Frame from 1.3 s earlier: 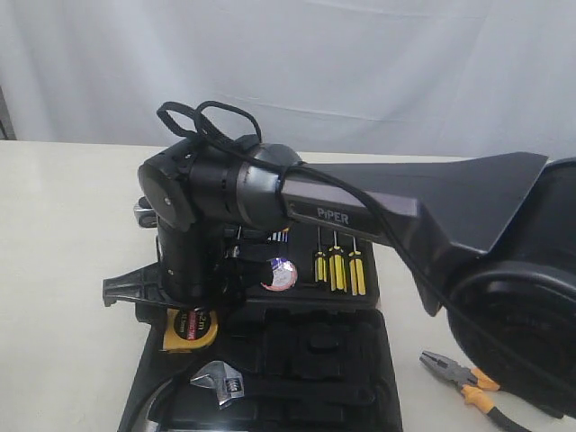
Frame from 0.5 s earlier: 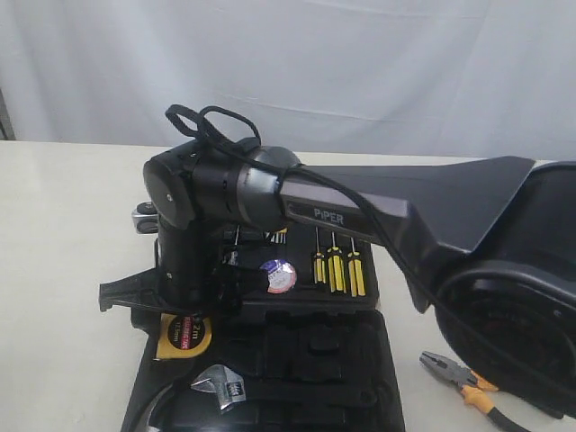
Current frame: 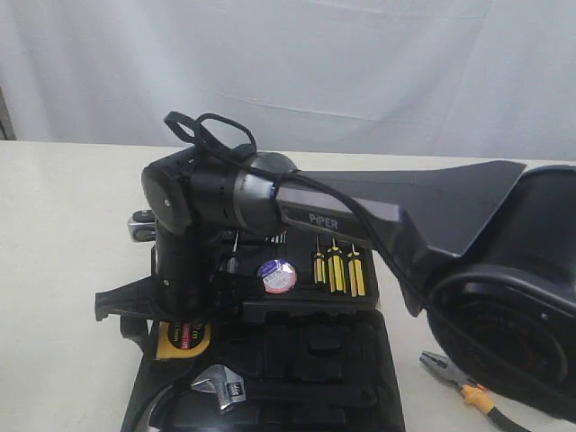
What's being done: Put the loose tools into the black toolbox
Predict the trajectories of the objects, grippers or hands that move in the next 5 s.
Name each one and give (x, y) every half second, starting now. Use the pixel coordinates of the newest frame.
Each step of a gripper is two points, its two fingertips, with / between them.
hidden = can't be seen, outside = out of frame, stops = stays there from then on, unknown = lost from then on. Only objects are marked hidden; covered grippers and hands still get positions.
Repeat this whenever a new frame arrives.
black robot gripper: (142, 347)/(232, 335) (154, 332)/(216, 324) (165, 318)/(200, 314) (176, 303)/(184, 303) (177, 316)/(185, 316) (178, 329)/(186, 328) (178, 339)/(186, 338) (172, 337)/(180, 336) (172, 340)/(181, 339) (176, 338)/(184, 337) (174, 319)/(182, 318)

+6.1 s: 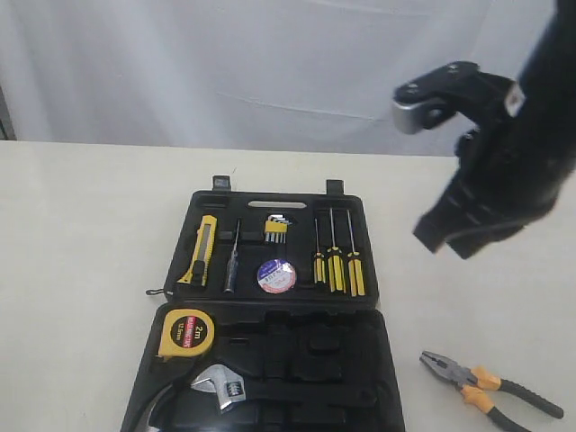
orange and black pliers: (486, 390) (486, 390) (486, 390) (486, 390) (486, 390) (486, 391) (487, 378) (474, 325) (392, 289) (328, 298) (298, 316)
black robot gripper: (430, 249)/(464, 257) (482, 341)/(506, 329) (478, 379)/(515, 360) (464, 395)/(496, 376) (466, 412)/(495, 398) (464, 414)/(492, 399) (464, 401)/(493, 381) (451, 342)/(481, 323) (386, 318)/(405, 295) (332, 333)/(340, 306) (300, 348)/(304, 319)

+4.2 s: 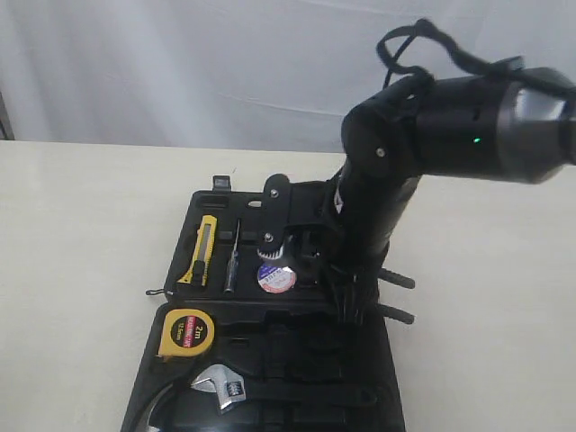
orange and black pliers: (347, 288) (316, 305) (295, 319) (292, 329) (292, 339) stops
black robot gripper: (352, 324)/(362, 299) (319, 339)/(326, 311) (298, 351)/(301, 321) (297, 359)/(300, 329) (293, 367)/(295, 335) (287, 370)/(290, 334) (273, 354)/(278, 323) (253, 326)/(266, 309) (236, 315)/(253, 304) (222, 315)/(237, 305) (208, 314)/(222, 306)

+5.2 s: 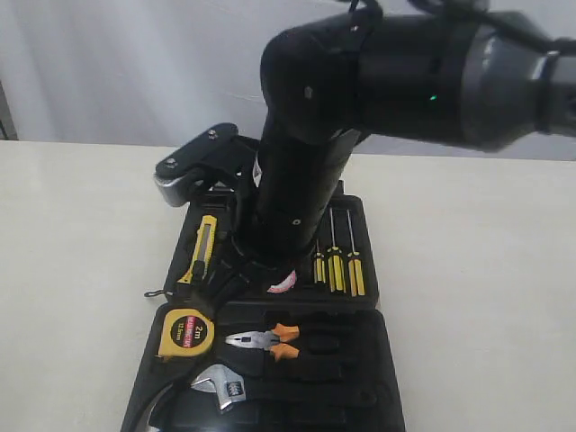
yellow tape measure: (186, 334) hidden (186, 334) (186, 334) (186, 334) (186, 334) (186, 334) (187, 330) (189, 322) (188, 318) hidden
black toolbox: (268, 317) (268, 317) (268, 317) (268, 317) (268, 317) (268, 317) (268, 317) (268, 315) (269, 312) (269, 312) (299, 279)
black robot gripper: (203, 314)/(216, 306) outside outside outside outside outside outside outside (300, 396)/(300, 430) (298, 372)/(298, 421) (272, 280)/(265, 329)

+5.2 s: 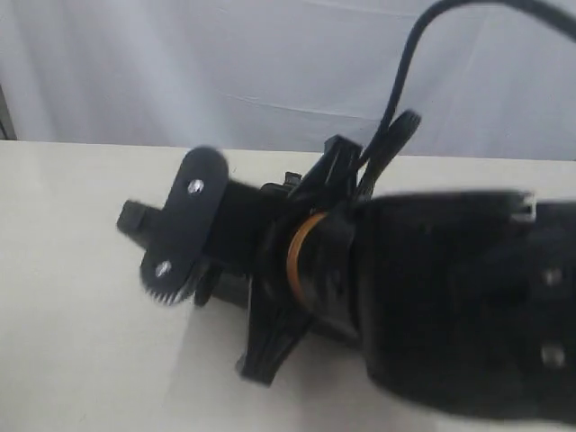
black toolbox: (311, 266) (388, 219) (370, 227) (321, 250) (321, 269) (322, 289) stops
black robot gripper: (261, 243)/(252, 293) (326, 166)/(322, 192) (320, 172)/(312, 184) (290, 167)/(284, 176) (317, 192)/(320, 209) (344, 216)/(356, 242) (351, 216)/(366, 240) (351, 215)/(366, 238) (344, 203)/(355, 222) (263, 237)/(284, 240) (205, 309)/(237, 301)

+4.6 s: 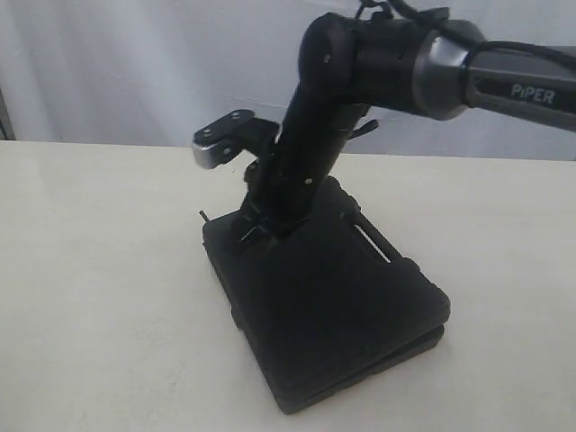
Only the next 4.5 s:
black robot gripper: (243, 247)/(267, 245) (195, 324)/(229, 315) (184, 393)/(225, 380) (317, 425)/(356, 423) (306, 311)/(320, 428) (328, 250)/(353, 376) (496, 237)/(506, 315) (536, 300)/(536, 402) outside outside

